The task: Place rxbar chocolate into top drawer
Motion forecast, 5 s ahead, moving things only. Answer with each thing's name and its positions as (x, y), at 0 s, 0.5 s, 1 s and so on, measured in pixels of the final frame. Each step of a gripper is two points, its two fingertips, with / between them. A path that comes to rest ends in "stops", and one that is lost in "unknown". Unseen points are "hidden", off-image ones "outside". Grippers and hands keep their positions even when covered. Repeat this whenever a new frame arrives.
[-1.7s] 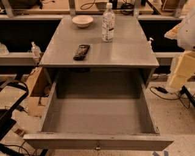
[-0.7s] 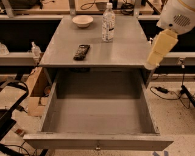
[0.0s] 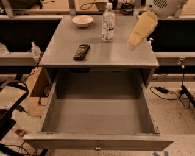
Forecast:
robot gripper: (130, 48)/(155, 13) (126, 47)/(158, 15) (122, 45)/(161, 17) (102, 40)/(147, 22) (87, 33)/(135, 22) (83, 31)/(130, 25) (78, 32)/(122, 32) (73, 36)/(114, 39) (70, 39)/(108, 43) (70, 46)/(103, 47) (69, 52)/(98, 52)

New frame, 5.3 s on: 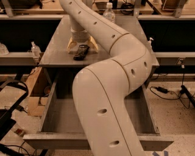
black rxbar chocolate bar: (82, 52) (82, 52) (82, 52) (80, 48) (79, 43) (84, 48) (88, 56) (96, 79) (104, 101) (104, 103) (105, 107)
robot gripper: (68, 52)/(97, 52) (76, 51)/(90, 51) (76, 51)/(89, 51) (75, 46)/(87, 46) (74, 41)/(87, 42) (78, 44)/(92, 46) (83, 54)/(97, 54) (90, 75)/(103, 75) (98, 97)/(109, 97) (98, 99)/(110, 98) (99, 100)/(112, 99)

